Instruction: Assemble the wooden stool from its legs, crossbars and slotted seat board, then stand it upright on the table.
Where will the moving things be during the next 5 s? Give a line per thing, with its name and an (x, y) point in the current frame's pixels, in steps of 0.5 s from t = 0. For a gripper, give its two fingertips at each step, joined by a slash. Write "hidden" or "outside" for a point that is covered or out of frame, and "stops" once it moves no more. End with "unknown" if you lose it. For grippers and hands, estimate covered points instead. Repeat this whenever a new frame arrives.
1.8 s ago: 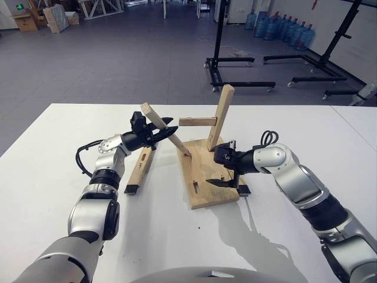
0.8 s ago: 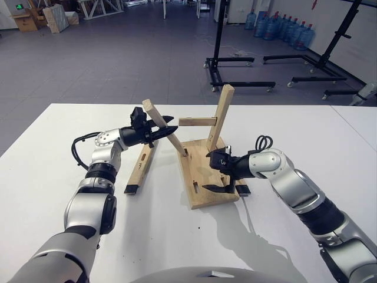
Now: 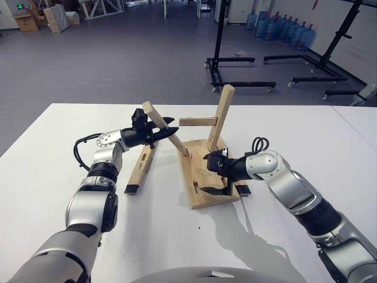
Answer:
slotted wooden seat board: (207, 172) (207, 174) (210, 172) (214, 176) (214, 175) (217, 176) (216, 178) (216, 178) (216, 178) (217, 180) (214, 181)
wooden stool leg: (167, 129) (167, 130) (166, 129) (171, 130) (174, 129) (177, 130) (181, 130) (180, 130) (181, 131) (183, 134) (182, 134)
wooden stool leg marked 2: (220, 118) (216, 119) (213, 117) (218, 119) (219, 119) (220, 120) (223, 121) (223, 121) (224, 121) (226, 124) (223, 125)
short wooden crossbar: (197, 121) (194, 124) (193, 124) (197, 126) (198, 126) (200, 127) (203, 127) (203, 128) (203, 129) (205, 133) (202, 134)
left gripper: (175, 119)/(179, 128) (176, 120)/(179, 129) (172, 117)/(176, 121) (177, 119)/(181, 124) (181, 119)/(186, 124) (184, 120)/(189, 125) (190, 122)/(194, 128) (190, 122)/(194, 129) (191, 122)/(195, 129) (192, 124)/(197, 133) (188, 131)/(197, 140)
right gripper: (203, 158)/(199, 189) (201, 159)/(198, 189) (200, 161)/(196, 192) (200, 161)/(196, 192) (200, 161)/(196, 192) (199, 161)/(195, 192) (197, 161)/(194, 192) (201, 124)/(196, 155) (205, 92)/(199, 122) stops

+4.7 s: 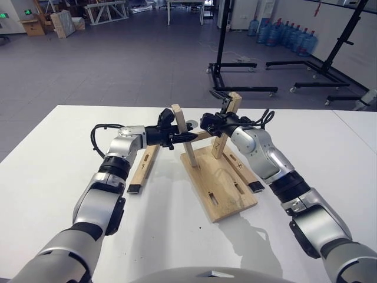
short wooden crossbar: hidden (111, 150) (112, 148) (113, 148) (113, 148) (113, 148) (110, 142) (99, 110) (141, 76) (174, 50) (176, 52)
left gripper: (193, 124)/(198, 136) (173, 125)/(186, 134) (112, 105)/(137, 111) (86, 150)/(114, 149) (95, 151)/(121, 150) (102, 151)/(119, 150) (105, 144)/(114, 144) (92, 114)/(103, 113) (131, 80)/(143, 84) (164, 53)/(176, 62) (166, 55)/(178, 64)
right gripper: (210, 91)/(201, 123) (207, 89)/(197, 120) (228, 68)/(209, 92) (286, 3)/(252, 4) (281, 20)/(242, 19) (280, 23)/(239, 22) (278, 26)/(238, 24) (277, 37)/(236, 34) (227, 41)/(200, 18) (185, 43)/(171, 5) (180, 35)/(170, 7)

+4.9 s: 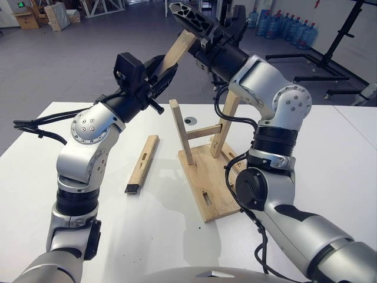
short wooden crossbar: (176, 52) (177, 51) (177, 50) (257, 44) (249, 105) (243, 141) (242, 140) (243, 140) (238, 141) stops
left gripper: (166, 55)/(178, 64) (167, 54)/(178, 63) (167, 53)/(179, 61) (78, 0)/(110, 0) (84, 36)/(111, 33) (89, 58)/(113, 53) (93, 60)/(117, 56) (97, 61)/(121, 58) stops
right gripper: (180, 35)/(169, 5) (180, 31)/(173, 17) (180, 30)/(175, 22) (264, 26)/(259, 17) (251, 89)/(247, 85) (243, 127)/(240, 125) (242, 127)/(239, 125) (243, 127)/(240, 125) (238, 127)/(233, 128) (236, 139)/(229, 141) (248, 119)/(240, 120)

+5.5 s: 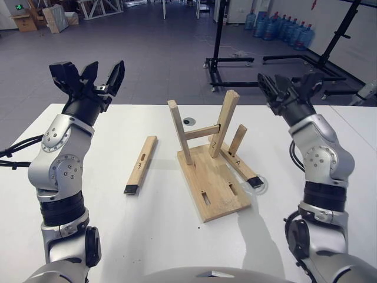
left gripper: (98, 61)/(123, 60) (100, 61)/(124, 61) (100, 62)/(124, 61) (100, 62)/(126, 61) (102, 62)/(127, 62) (101, 63)/(127, 62) (102, 64)/(127, 63) (105, 66)/(129, 65) (104, 69)/(128, 68) (105, 94)/(133, 93) (110, 133)/(143, 132)
right gripper: (267, 75)/(259, 74) (258, 74)/(252, 72) (253, 94)/(247, 94) (249, 98)/(244, 98) (249, 82)/(243, 83) (248, 82)/(242, 83) (250, 85)/(244, 86) (249, 96)/(243, 96) (269, 71)/(263, 71) (274, 83)/(261, 87) (254, 140)/(229, 152)

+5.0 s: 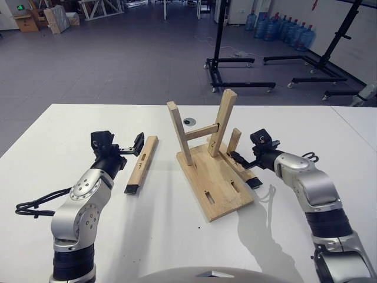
short wooden crossbar: (233, 143) (233, 143) (233, 143) (233, 144) (239, 140) (249, 38) (218, 35) (200, 41) (192, 48) (190, 51) (187, 63)
wooden stool leg marked 4: (234, 163) (234, 163) (234, 163) (233, 163) (240, 160) (236, 73) (167, 74) (140, 78) (139, 87) (138, 89) (141, 97)
left gripper: (110, 133)/(143, 132) (112, 134)/(144, 133) (114, 134)/(146, 133) (114, 135)/(146, 133) (108, 131)/(139, 128) (124, 90)/(146, 93) (127, 59)/(110, 50) (143, 63)/(125, 48) (141, 55)/(115, 34) (141, 54)/(126, 41) (142, 63)/(134, 54)
right gripper: (254, 140)/(229, 152) (257, 148)/(234, 164) (254, 156)/(236, 172) (249, 163)/(236, 173) (253, 164)/(241, 171) (253, 84)/(239, 92) (213, 106)/(199, 117) (193, 116)/(180, 129) (189, 120)/(176, 134) (187, 121)/(175, 135) (186, 129)/(175, 145)

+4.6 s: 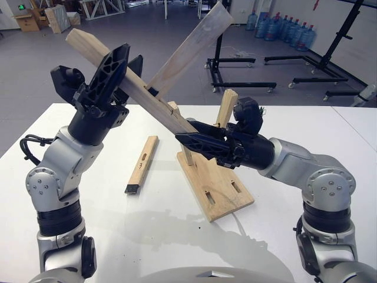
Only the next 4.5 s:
slotted wooden seat board: (214, 180) (214, 180) (214, 180) (211, 180) (199, 182) (199, 182) (200, 182) (199, 176) (199, 171) (197, 169)
wooden stool leg: (180, 133) (180, 133) (180, 133) (179, 132) (173, 129) (174, 129) (173, 129) (171, 126) (169, 122) (170, 120)
wooden stool leg marked 2: (223, 123) (223, 123) (222, 123) (221, 124) (219, 128) (220, 128) (219, 128) (216, 123) (212, 119) (212, 117)
short wooden crossbar: (202, 132) (202, 132) (201, 132) (200, 132) (196, 133) (197, 132) (196, 132) (194, 128) (191, 125) (191, 123)
short wooden crossbar: (190, 51) (186, 66) (196, 114) (198, 122) (199, 127) (210, 154) (213, 168) (211, 166) (210, 165) (208, 164)
wooden stool leg marked 4: (138, 90) (141, 99) (158, 126) (164, 133) (164, 137) (173, 158) (181, 165) (180, 166) (180, 167) (176, 166)
left gripper: (141, 55)/(129, 44) (143, 65)/(135, 57) (162, 96)/(168, 98) (169, 104)/(177, 108) (170, 108)/(177, 113) (183, 130)/(187, 139) (194, 146)/(199, 159) (193, 149)/(198, 163) (192, 153)/(198, 168) (177, 170)/(184, 190)
right gripper: (187, 121)/(175, 136) (186, 131)/(176, 147) (262, 117)/(246, 144) (256, 164)/(248, 188) (233, 166)/(225, 192) (247, 157)/(235, 180) (239, 157)/(227, 181) (239, 161)/(227, 184) (238, 164)/(226, 187) (236, 165)/(223, 188)

